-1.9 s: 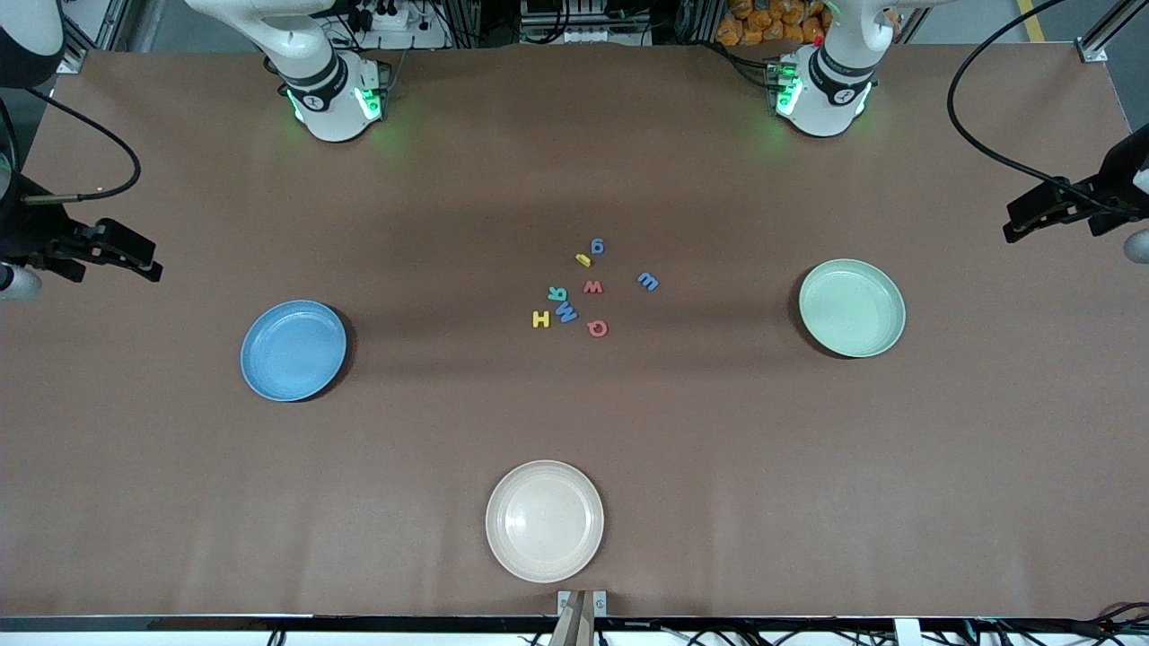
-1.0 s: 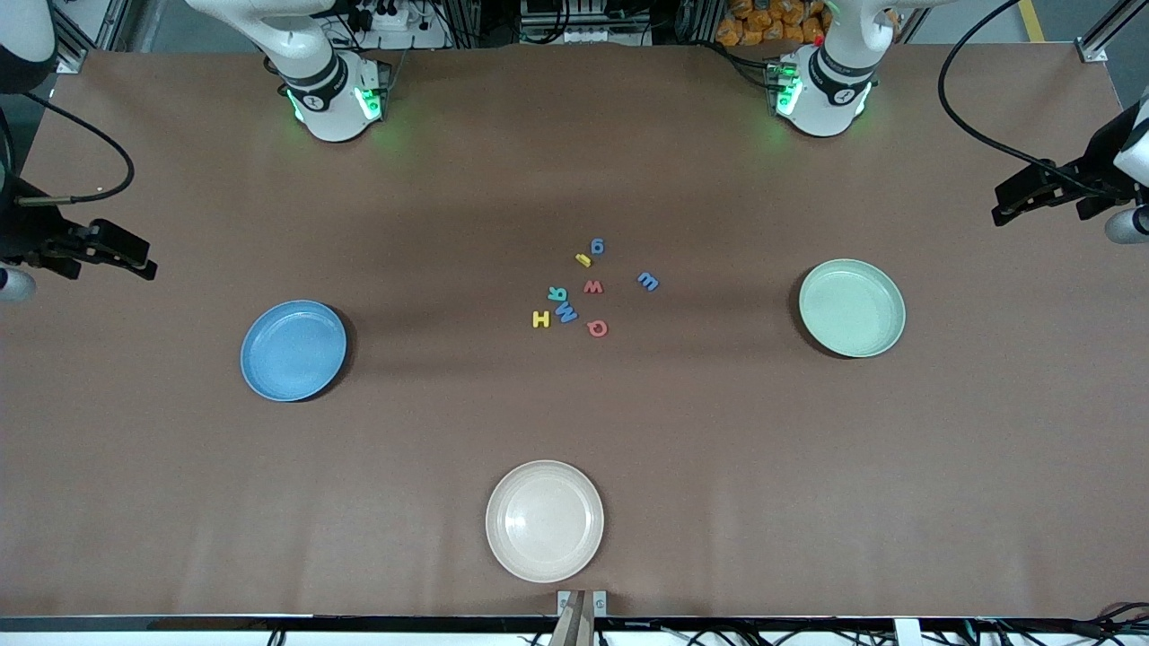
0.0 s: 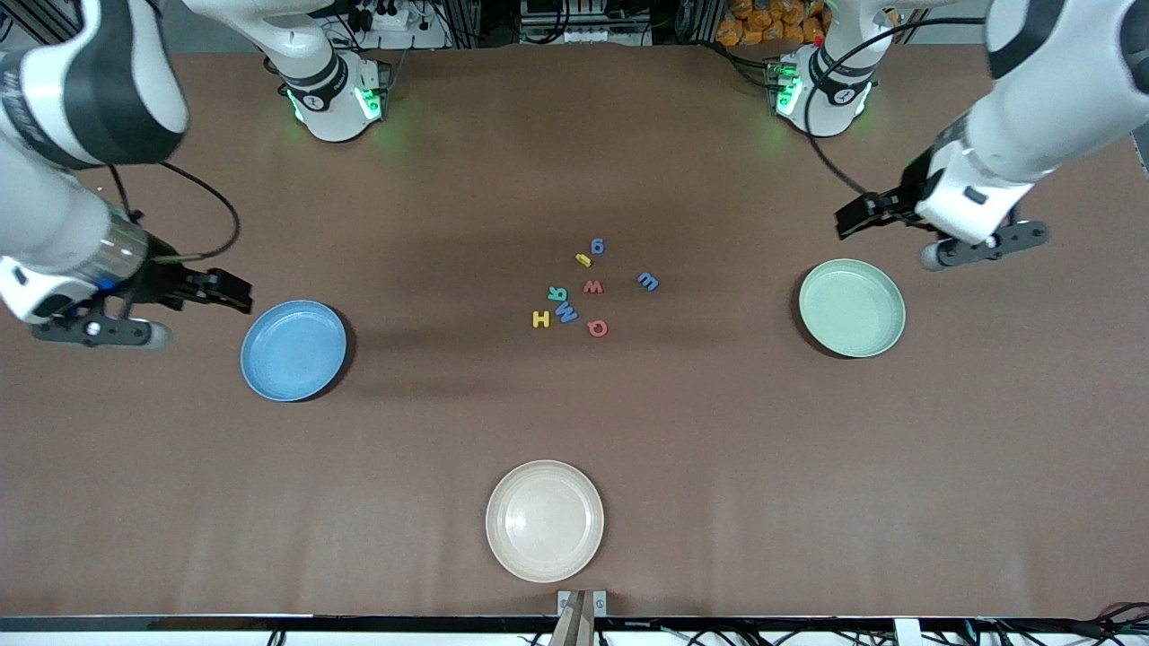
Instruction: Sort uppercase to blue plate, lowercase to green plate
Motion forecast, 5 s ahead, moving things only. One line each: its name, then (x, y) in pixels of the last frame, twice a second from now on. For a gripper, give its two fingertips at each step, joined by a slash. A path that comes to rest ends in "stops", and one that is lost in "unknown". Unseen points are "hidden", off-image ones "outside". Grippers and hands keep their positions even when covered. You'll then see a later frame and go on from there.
robot's left gripper: (844, 234)/(904, 220) (747, 249)/(798, 229) (678, 247)/(720, 224) (632, 250)/(668, 225) (604, 257)/(635, 229) (599, 277)/(624, 245) (581, 291)/(602, 258) (570, 281)/(592, 249) stops
robot's right gripper: (183, 303)/(245, 306) (303, 325)/(360, 330) (364, 326)/(418, 332) (404, 328)/(455, 336) (437, 331)/(487, 339) (420, 341)/(468, 351) (402, 347)/(450, 359) (393, 350)/(441, 362) (386, 352)/(433, 365) stops

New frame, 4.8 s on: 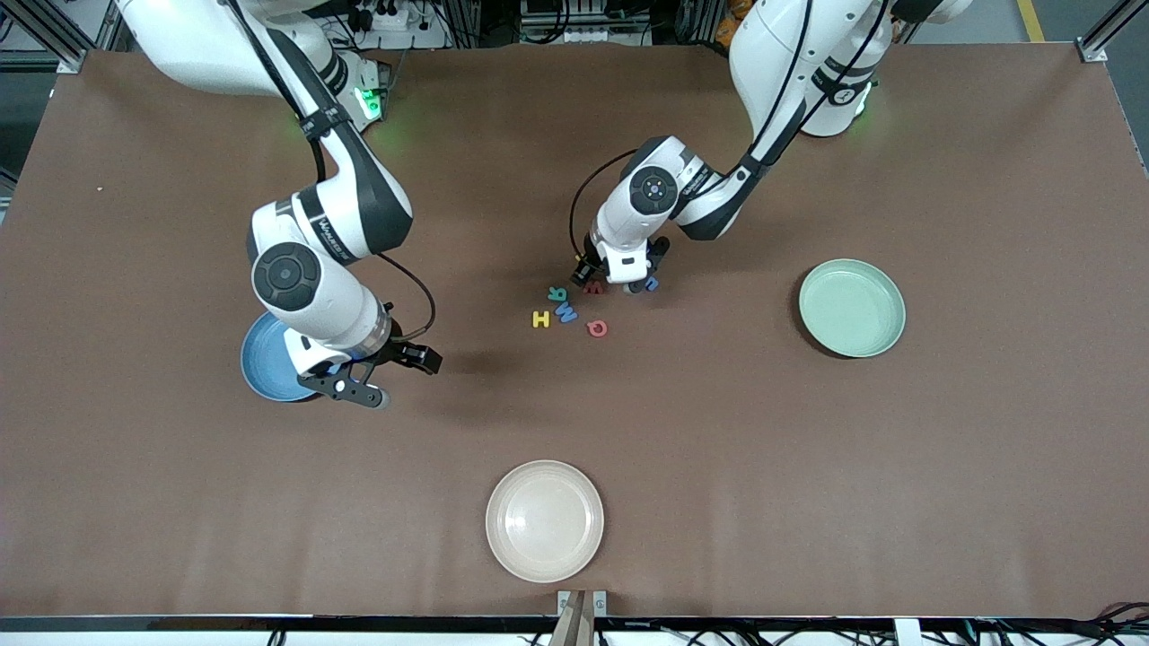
robot's left gripper: (576, 278)/(591, 256) (575, 282)/(591, 255) (573, 282)/(590, 256) (573, 284)/(588, 259) (572, 281)/(588, 258) (569, 273)/(584, 252) (571, 269)/(585, 252) (577, 265)/(584, 256) (583, 261)/(586, 258) (612, 259)/(616, 255) (709, 279)/(714, 276)
robot's right gripper: (381, 354)/(428, 368) (379, 357)/(426, 371) (376, 357)/(423, 371) (373, 355)/(421, 369) (367, 354)/(414, 368) (363, 354)/(410, 369) (362, 356)/(409, 371) (361, 357)/(407, 373) (361, 357)/(407, 373) (377, 352)/(423, 365) (444, 338)/(490, 349)

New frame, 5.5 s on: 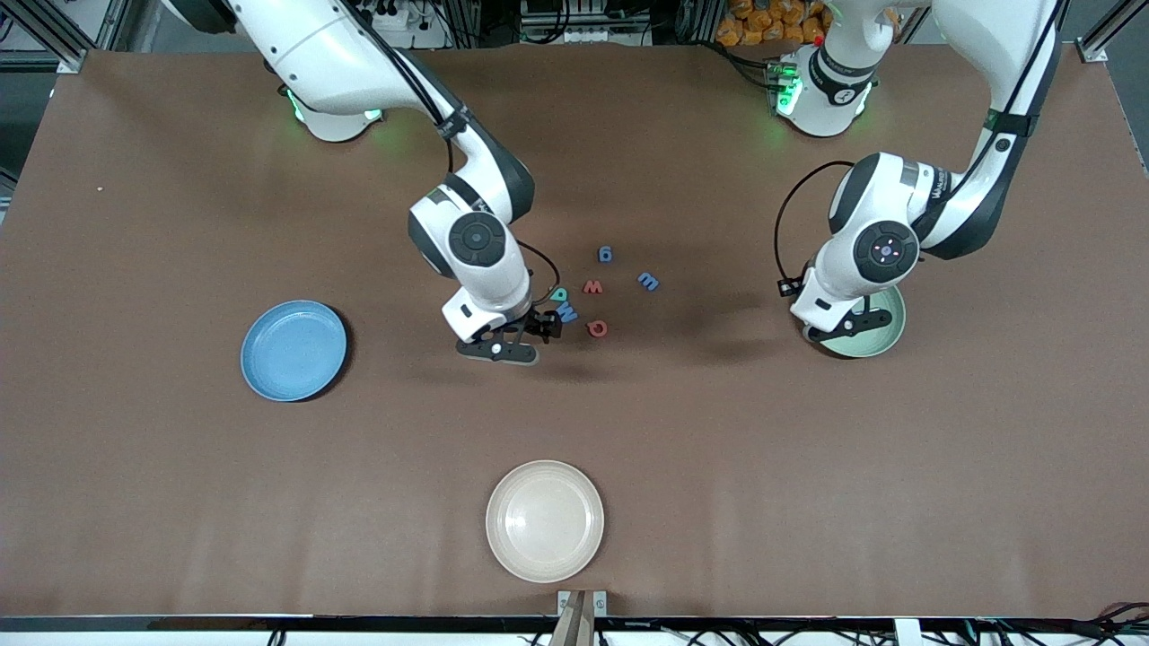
robot's left gripper: (802, 287)/(807, 286) (831, 287)/(837, 287) (857, 295)/(864, 294) (848, 305)/(891, 301) (875, 306)/(935, 298) (935, 294)/(1005, 295) (974, 275)/(1051, 274) (999, 258)/(1081, 254) (997, 255)/(1079, 252) (988, 254)/(1068, 252) (961, 251)/(1038, 252)
robot's right gripper: (499, 333)/(543, 338) (508, 331)/(548, 333) (514, 330)/(551, 332) (520, 328)/(555, 329) (524, 325)/(554, 326) (534, 324)/(550, 324) (507, 328)/(524, 330) (389, 340)/(408, 342) (276, 344)/(295, 345) (272, 347)/(291, 350) (252, 344)/(303, 350)

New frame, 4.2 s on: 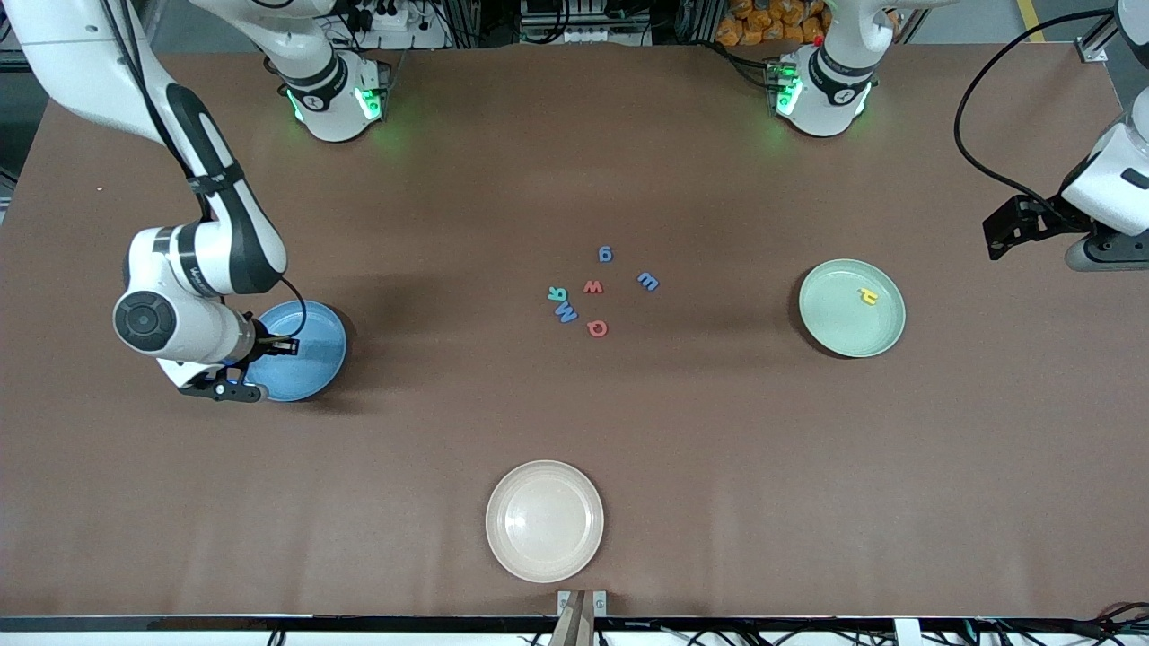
robot's left gripper: (994, 255)/(1076, 252) (984, 253)/(1064, 252) (892, 249)/(964, 255) (776, 252)/(835, 267) (692, 250)/(739, 272) (651, 254)/(690, 282) (640, 249)/(672, 281) (640, 256)/(670, 287) (638, 268)/(669, 298) (629, 266)/(658, 294) (633, 269)/(658, 295)
robot's right gripper: (271, 346)/(288, 348) (259, 349)/(294, 354) (271, 338)/(325, 342) (322, 335)/(378, 335) (296, 330)/(356, 331) (240, 321)/(304, 326) (221, 326)/(286, 333) (211, 330)/(277, 336) (213, 328)/(278, 334) (219, 328)/(280, 333) (227, 329)/(278, 334)

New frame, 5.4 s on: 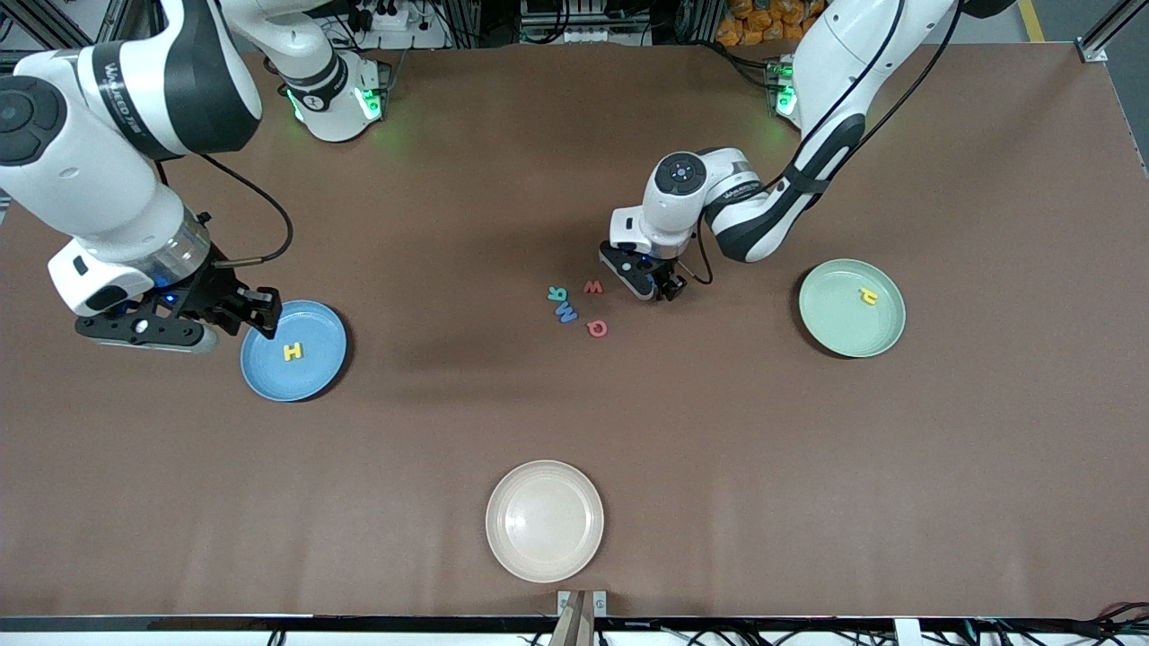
robot's left gripper: (635, 271)/(660, 296) (638, 276)/(656, 295) (640, 279)/(653, 293) (658, 292)/(672, 306) (743, 312)/(757, 328) (835, 312)/(848, 330) (852, 299)/(867, 314) (839, 298)/(856, 314) (839, 303)/(860, 321) (809, 304)/(833, 318) (762, 296)/(788, 306)
robot's right gripper: (235, 329)/(272, 332) (206, 322)/(245, 326) (150, 306)/(211, 309) (162, 306)/(227, 308) (272, 312)/(336, 306) (416, 327)/(470, 313) (511, 315)/(558, 301) (544, 321)/(583, 306) (549, 326)/(582, 313) (549, 322)/(579, 310) (557, 320)/(574, 313)

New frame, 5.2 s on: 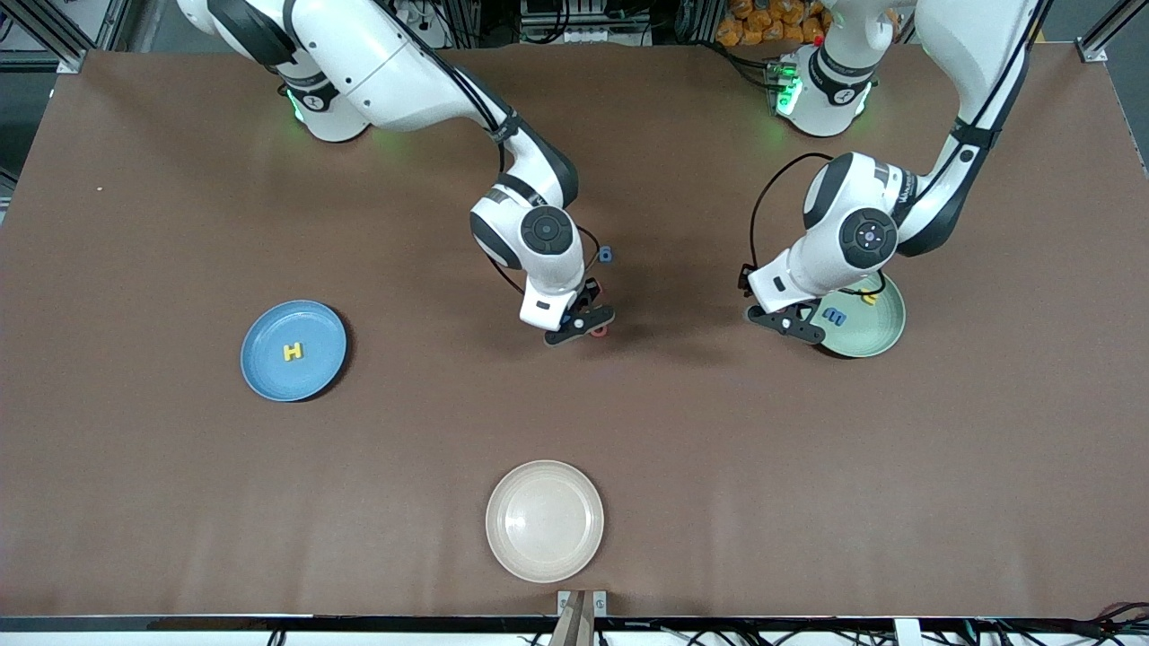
robot's left gripper: (748, 294)/(774, 302) (738, 295)/(764, 300) (669, 261)/(696, 262) (619, 233)/(645, 231) (602, 234)/(627, 233) (597, 249)/(622, 247) (594, 254)/(618, 253) (595, 258)/(616, 257) (594, 257)/(609, 256) (595, 258)/(608, 257) (644, 275)/(657, 276)
robot's right gripper: (557, 320)/(573, 313) (499, 313)/(517, 306) (339, 327)/(357, 321) (271, 335)/(289, 331) (257, 339)/(291, 333) (202, 347)/(256, 339) (162, 323)/(222, 314) (143, 316)/(206, 307) (138, 319)/(202, 309) (160, 317)/(223, 310) (216, 310)/(277, 308)

